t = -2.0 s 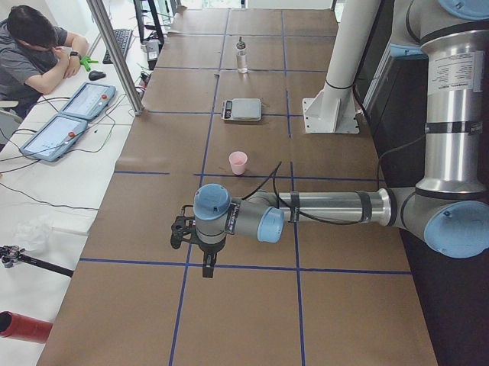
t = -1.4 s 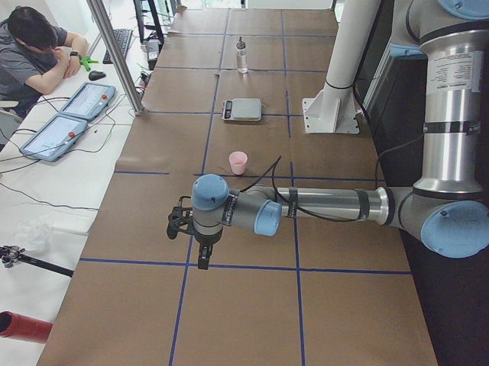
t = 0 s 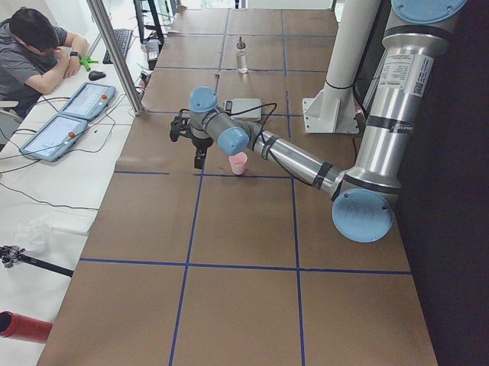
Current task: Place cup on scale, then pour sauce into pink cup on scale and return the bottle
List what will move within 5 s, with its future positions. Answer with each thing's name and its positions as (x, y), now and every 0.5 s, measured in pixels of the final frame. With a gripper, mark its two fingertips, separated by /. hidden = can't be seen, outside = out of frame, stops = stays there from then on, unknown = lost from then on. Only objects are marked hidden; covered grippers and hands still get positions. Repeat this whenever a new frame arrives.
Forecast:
pink cup: (238, 162) (238, 162) (238, 162) (238, 163) (238, 163) (237, 161) (232, 144) (234, 105) (239, 97) (244, 95) (245, 97)
robot's left gripper: (201, 168)/(206, 148) (226, 170)/(224, 152) (240, 171)/(236, 154) (242, 175)/(238, 159) (243, 175)/(239, 160) (241, 169)/(241, 167) (236, 148)/(235, 147) (239, 108)/(238, 107) (249, 94)/(248, 94) (250, 99)/(250, 98) (251, 101)/(251, 101)

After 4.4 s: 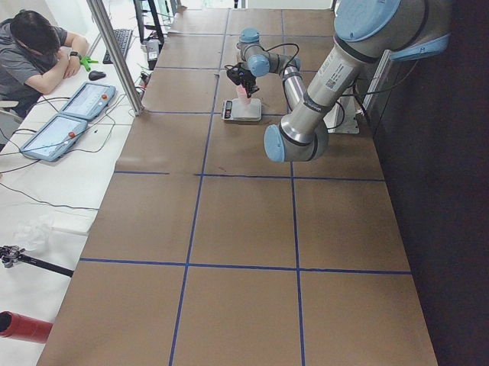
robot's left gripper: (250, 98)/(249, 97) (251, 100)/(251, 100) (252, 104)/(251, 103) (256, 102)/(248, 91) (255, 93)/(247, 81) (244, 92)/(236, 79) (236, 96)/(230, 81) (232, 105)/(228, 89) (226, 129)/(225, 112) (220, 150)/(222, 133) (219, 155)/(222, 138)
robot's right gripper: (238, 9)/(238, 4) (238, 9)/(238, 4) (238, 9)/(238, 4) (238, 9)/(238, 3) (239, 7)/(239, 2) (250, 9)/(250, 4) (259, 16)/(260, 10) (261, 30)/(261, 24) (257, 44)/(257, 37) (253, 54)/(253, 46) (249, 59)/(249, 50)

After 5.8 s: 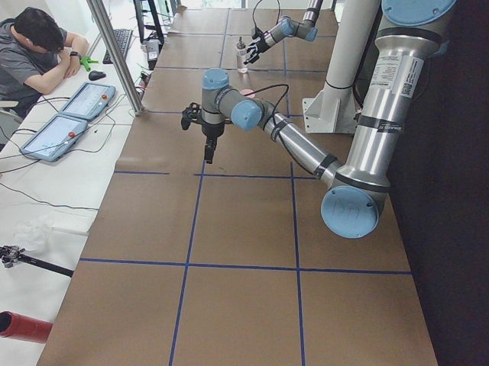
clear glass sauce bottle: (241, 57) (241, 57) (241, 57) (241, 57) (241, 57) (235, 53) (229, 49) (224, 45) (224, 47) (226, 51) (233, 60)
robot's left gripper: (210, 163)/(214, 146) (208, 166)/(213, 149) (208, 168)/(213, 151) (208, 167)/(213, 150) (207, 165)/(212, 148) (207, 165)/(212, 148) (203, 173)/(211, 156) (188, 207)/(202, 188) (180, 238)/(194, 217) (178, 251)/(193, 229) (179, 252)/(195, 231)
robot's right gripper: (246, 64)/(246, 54) (245, 63)/(245, 53) (243, 63)/(243, 53) (242, 63)/(242, 54) (240, 62)/(240, 53) (236, 58)/(235, 51) (230, 52)/(228, 44) (223, 51)/(220, 42) (217, 51)/(214, 40) (227, 61)/(223, 49) (236, 70)/(232, 59)

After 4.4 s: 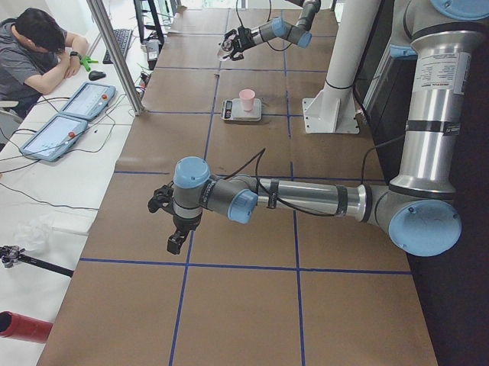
clear glass sauce bottle: (225, 50) (232, 58) (236, 65) (235, 65) (234, 64) (234, 63) (234, 63) (235, 63) (236, 64) (236, 66) (236, 69)
robot's right gripper: (224, 59)/(221, 47) (235, 70)/(231, 58) (235, 73)/(232, 61) (233, 71)/(230, 60) (232, 69)/(229, 59) (232, 67)/(229, 58) (231, 65)/(228, 57) (231, 65)/(228, 57) (233, 67)/(230, 58) (234, 73)/(231, 62) (236, 76)/(233, 64)

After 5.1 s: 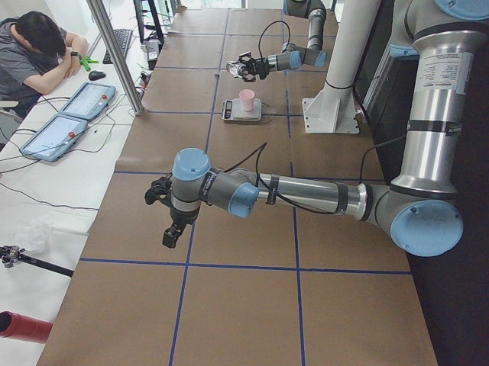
clear glass sauce bottle: (236, 69) (238, 67) (240, 63) (241, 59) (242, 56) (243, 55) stops
robot's left gripper: (173, 245)/(189, 224) (174, 239)/(190, 218) (173, 237)/(189, 217) (170, 233)/(186, 213) (168, 228)/(185, 208) stops
robot's right gripper: (236, 77)/(233, 65) (237, 75)/(235, 62) (240, 69)/(238, 59) (239, 63)/(239, 56) (240, 60)/(241, 53) (242, 58)/(243, 52) (243, 59)/(245, 53) stops

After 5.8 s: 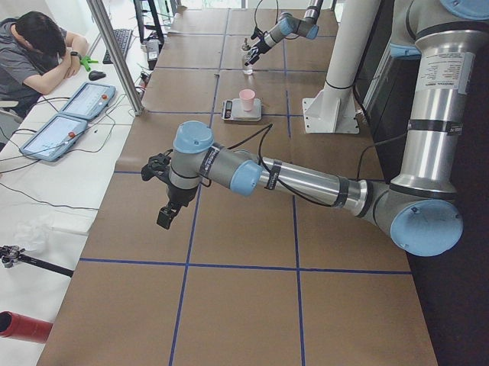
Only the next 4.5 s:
robot's left gripper: (166, 226)/(184, 207) (167, 226)/(184, 206) (168, 227)/(185, 207) (168, 227)/(186, 207) (168, 227)/(186, 207) (168, 228)/(186, 208) (169, 230)/(186, 210) (178, 243)/(193, 221) (189, 256)/(203, 233) (192, 255)/(205, 232)
robot's right gripper: (247, 65)/(249, 56) (256, 66)/(258, 57) (272, 61)/(273, 52) (275, 46)/(276, 36) (261, 27)/(261, 17) (244, 9)/outside outside (244, 1)/outside stops

